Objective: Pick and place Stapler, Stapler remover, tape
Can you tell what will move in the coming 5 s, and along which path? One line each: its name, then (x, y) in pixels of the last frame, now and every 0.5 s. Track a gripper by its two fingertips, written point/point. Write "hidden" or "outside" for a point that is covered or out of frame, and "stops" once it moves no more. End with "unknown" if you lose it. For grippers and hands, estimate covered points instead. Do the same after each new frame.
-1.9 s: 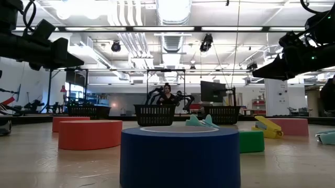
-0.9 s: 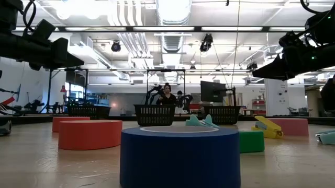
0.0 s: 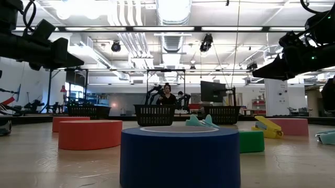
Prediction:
robot's left gripper: (79, 66)/(82, 66) (79, 66)/(82, 66) (79, 66)/(82, 66) (79, 66)/(82, 66) (80, 66)/(82, 66) (89, 51)/(90, 48) (102, 29)/(101, 21) (104, 30)/(98, 19) (45, 60)/(30, 39) outside outside
robot's right gripper: (253, 74)/(253, 76) (253, 74)/(253, 76) (253, 74)/(253, 76) (253, 74)/(253, 76) (250, 53)/(251, 58) (251, 45)/(251, 50) (251, 41)/(252, 45) (252, 35)/(253, 38) (248, 41)/(248, 45) (240, 42)/(237, 48) (228, 48)/(226, 53)

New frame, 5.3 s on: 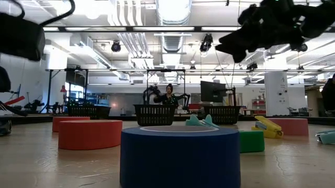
blue stapler: hidden (4, 136) (4, 136) (4, 136) (3, 136) (8, 133) (48, 104) (81, 82) (90, 98) hidden hidden
robot's left gripper: outside (23, 104)/(15, 96) (37, 94)/outside (24, 107)/outside (22, 132)/outside (11, 132)/outside (58, 95)/(48, 98) (82, 78)/(82, 80) (83, 95)/(85, 96) (84, 106)/(86, 110) (88, 95)/(91, 100)
robot's right gripper: (218, 41)/(214, 48) (192, 47)/(189, 53) (182, 54)/(180, 60) (187, 42)/(180, 49) (190, 32)/(181, 40) (190, 32)/(181, 40) (190, 32)/(181, 41) (190, 31)/(181, 39) (189, 31)/(181, 39) (187, 34)/(179, 41) (188, 30)/(180, 39)

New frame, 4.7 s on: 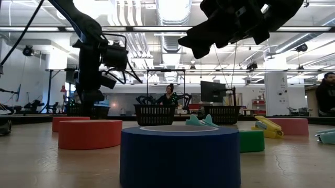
yellow stapler: (267, 128) (267, 128) (267, 128) (267, 128) (269, 129) (282, 130) (294, 131) (300, 130) (299, 128) (228, 91) (165, 46)
robot's left gripper: (84, 105)/(86, 111) (96, 87)/(100, 89) (125, 65)/(128, 62) (129, 61)/(132, 58) (129, 61)/(132, 58) (129, 61)/(132, 58) (129, 61)/(132, 58) (129, 61)/(132, 58) (129, 61)/(132, 58) (131, 59)/(132, 55) (135, 51)/(134, 42)
robot's right gripper: (187, 34)/(179, 42) (188, 27)/(180, 38) (244, 75)/(240, 84) (263, 92)/(263, 100) (264, 130)/(264, 132) (275, 133)/(272, 134) (291, 121)/(282, 123) (302, 141)/(288, 139) (298, 141)/(293, 140) (206, 86)/(206, 88) (151, 38)/(153, 40)

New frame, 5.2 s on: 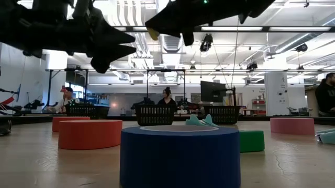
yellow stapler: (153, 32) (151, 39) (151, 41) (151, 42) (148, 47) (135, 64) hidden hidden hidden hidden hidden
robot's left gripper: (136, 51)/(135, 41) (156, 46)/(157, 38) (156, 43)/(157, 40) (156, 46)/(156, 43) (154, 51)/(155, 48) (126, 80)/(128, 80) (87, 98)/(90, 99) (89, 109)/(91, 111) (89, 105)/(94, 110) (104, 85)/(110, 86) (117, 72)/(121, 71)
robot's right gripper: (147, 25)/(149, 29) (145, 32)/(147, 35) (145, 34)/(147, 37) (145, 35)/(149, 41) (157, 20)/(161, 28) (179, 56)/(183, 63) (177, 64)/(181, 70) (176, 64)/(181, 70) (176, 64)/(181, 70) (185, 65)/(186, 74) (236, 51)/(219, 70)

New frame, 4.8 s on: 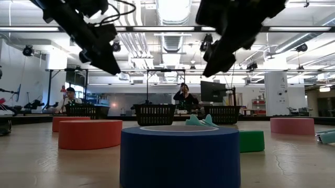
green stapler: (246, 142) (242, 142) (235, 143) hidden hidden hidden hidden hidden hidden hidden hidden
robot's left gripper: (114, 73)/(118, 72) (118, 76)/(122, 75) (120, 83)/(124, 83) (121, 83)/(125, 82) (121, 83)/(125, 82) (121, 83)/(125, 82) (121, 83)/(125, 82) (121, 83)/(125, 82) (121, 83)/(125, 82) (133, 60)/(131, 50) (123, 54)/(116, 40)
robot's right gripper: (216, 59)/(207, 74) (283, 93)/(244, 108) (260, 139)/(229, 137) (246, 151)/(215, 145) (251, 138)/(212, 136) (243, 136)/(206, 133) (242, 136)/(205, 133) (229, 137)/(211, 135) (208, 138)/(200, 137) (197, 134)/(193, 133) (185, 129)/(183, 128)

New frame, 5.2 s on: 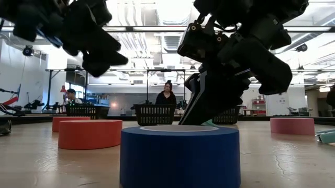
green stapler: hidden hidden (166, 127) (161, 115) (152, 96) (145, 80) hidden hidden hidden hidden hidden
robot's left gripper: (127, 62)/(121, 49) (160, 116)/(157, 112) (164, 133)/(162, 132) (163, 133)/(163, 133) (165, 123)/(164, 122) (137, 76)/(137, 75) (101, 75)/(103, 76) (87, 104)/(89, 104) (90, 112)/(92, 113) (89, 110)/(93, 112) (96, 93)/(100, 94)
robot's right gripper: (183, 128)/(181, 128) (181, 127)/(179, 126) (180, 127)/(178, 126) (175, 122)/(173, 121) (175, 102)/(170, 102) (202, 76)/(196, 76) (219, 91)/(215, 90) (215, 97)/(213, 95) (214, 96)/(212, 94) (209, 91)/(207, 90) (198, 81)/(197, 80)

